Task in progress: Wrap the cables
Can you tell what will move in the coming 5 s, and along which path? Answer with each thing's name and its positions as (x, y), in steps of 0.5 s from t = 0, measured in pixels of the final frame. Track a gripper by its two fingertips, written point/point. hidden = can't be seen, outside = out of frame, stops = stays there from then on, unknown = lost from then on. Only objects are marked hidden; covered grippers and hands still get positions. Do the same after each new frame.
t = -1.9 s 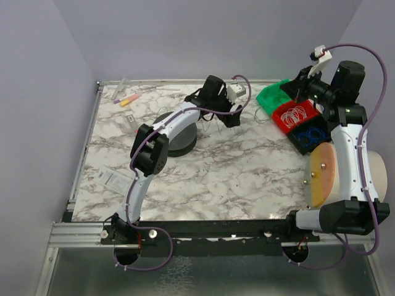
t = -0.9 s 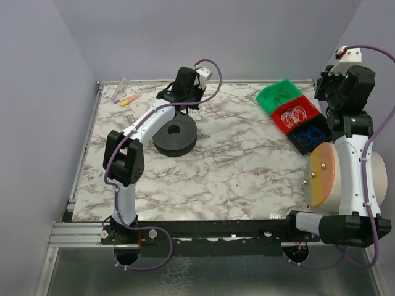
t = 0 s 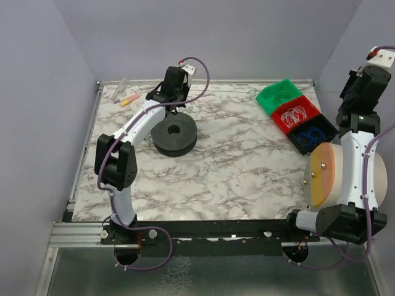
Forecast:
thin green wire: (226, 97) (223, 97) (211, 100) (176, 111) (179, 110) (196, 107) (200, 105) (201, 104) (201, 104) (202, 106) (206, 110)
robot's left gripper: (179, 98)/(179, 98) (177, 99)/(177, 99) (164, 95)/(164, 95) (153, 94)/(153, 94) (171, 96)/(171, 96) (196, 85)/(196, 85) (201, 82)/(201, 82) (204, 82)/(204, 82) (205, 85)/(205, 85) (206, 88)/(206, 88) (210, 93)/(210, 93)
robot's right gripper: (360, 85)/(360, 85) (350, 88)/(350, 88) (361, 96)/(361, 96) (365, 101)/(365, 101) (288, 96)/(299, 93) (226, 132)/(234, 116) (217, 128)/(227, 115) (208, 120)/(218, 114) (215, 115)/(219, 114) (213, 115)/(217, 114) (214, 116)/(219, 117)

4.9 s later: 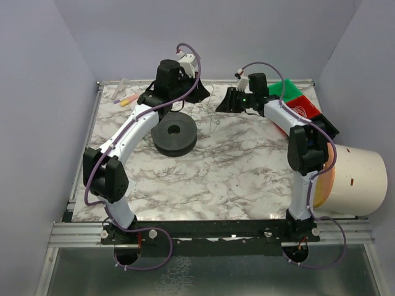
thin green wire: (206, 110) (207, 111) (205, 118) (203, 128) (202, 136) (203, 140) (203, 142) (201, 142) (200, 141) (203, 143) (203, 143)
robot's left gripper: (209, 93)/(209, 93) (210, 93)/(210, 93) (199, 103)/(199, 103) (192, 117)/(192, 117) (177, 113)/(177, 113) (180, 121)/(180, 121) (180, 123)/(180, 123) (183, 125)/(183, 125) stops
robot's right gripper: (216, 111)/(221, 111) (214, 129)/(215, 129) (254, 109)/(254, 109) (285, 100)/(285, 100) (308, 98)/(308, 98) (231, 128)/(238, 117) (219, 144)/(221, 131) (213, 152)/(211, 139) (208, 155)/(205, 146) (211, 145)/(207, 135) (215, 150)/(212, 144)

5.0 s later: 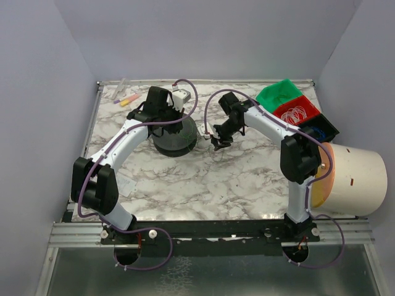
thin green wire: (203, 143) (203, 143) (203, 143) (203, 144) (204, 136) (211, 139) (218, 146) stops
robot's left gripper: (182, 128)/(182, 128) (183, 128)/(183, 128) (183, 129)/(183, 129) (182, 129)/(182, 129) (174, 115)/(190, 125) (208, 124)/(216, 143) (213, 131)/(217, 146) (218, 137)/(219, 145) (222, 144)/(222, 144) stops
robot's right gripper: (215, 150)/(212, 144) (212, 147)/(209, 140) (210, 148)/(209, 145) (211, 147)/(211, 147) (220, 135)/(220, 135) (226, 137)/(226, 137) (225, 143)/(225, 143) (226, 143)/(226, 143) (226, 143)/(226, 143) (230, 135)/(230, 135) (228, 143)/(229, 138)

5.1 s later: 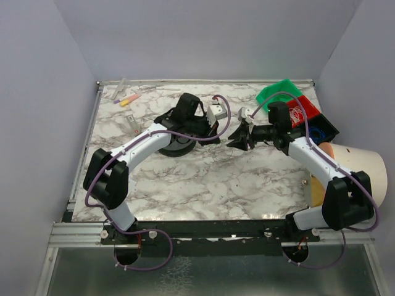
robot's left gripper: (220, 142)/(220, 142) (222, 143)/(222, 143) (222, 145)/(222, 145) (223, 147)/(223, 147) (223, 149)/(223, 149) (223, 149)/(223, 149) stops
robot's right gripper: (227, 144)/(228, 139) (225, 144)/(225, 140) (226, 147)/(226, 139) (226, 149)/(226, 145) (226, 146)/(226, 146) (226, 148)/(225, 146) (226, 147)/(226, 147) (233, 135)/(233, 135) (223, 152)/(222, 146) (222, 149)/(222, 149) (228, 147)/(228, 147)

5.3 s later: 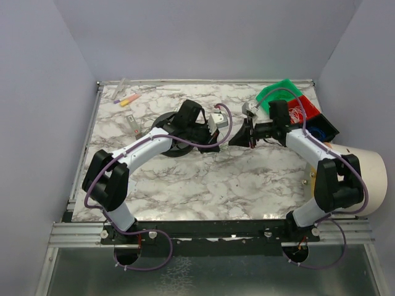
thin green wire: (219, 147) (219, 147) (219, 147) (219, 147) (219, 147) (219, 147) (219, 147) (222, 143) (225, 141) (224, 145) (222, 152)
robot's left gripper: (220, 150)/(220, 150) (220, 151)/(220, 151) (220, 150)/(220, 150) (220, 152)/(220, 152) (220, 152)/(220, 152) (220, 152)/(220, 152) (219, 151)/(219, 151) (221, 147)/(221, 147) (220, 150)/(220, 150) (221, 155)/(221, 155) (221, 162)/(221, 162)
robot's right gripper: (229, 143)/(229, 143) (225, 142)/(226, 138) (225, 143)/(226, 137) (226, 146)/(227, 137) (224, 149)/(225, 140) (222, 148)/(224, 141) (221, 144)/(221, 144) (238, 123)/(238, 123) (265, 114)/(266, 113) (229, 139)/(232, 128) (226, 150)/(227, 138)

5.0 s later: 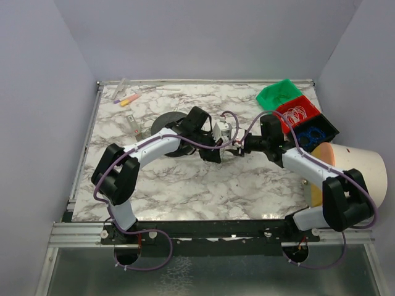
thin green wire: (222, 152) (222, 153) (221, 154) (221, 152) (221, 147) (224, 148) (229, 146) (231, 145) (228, 147) (224, 146) (223, 146)
robot's left gripper: (221, 162)/(221, 162) (220, 164)/(220, 164) (219, 166)/(219, 166) (217, 165)/(217, 165) (214, 155)/(214, 155) (221, 162)/(221, 162) (222, 163)/(222, 163) (222, 160)/(222, 160) (223, 156)/(223, 156) (222, 154)/(222, 154) (218, 147)/(222, 156)
robot's right gripper: (226, 149)/(227, 137) (223, 148)/(224, 137) (221, 153)/(221, 143) (224, 145)/(224, 145) (255, 120)/(257, 118) (227, 151)/(228, 141) (231, 132)/(231, 132) (281, 107)/(284, 106) (243, 149)/(243, 135) (231, 165)/(229, 152) (229, 150)/(229, 150)

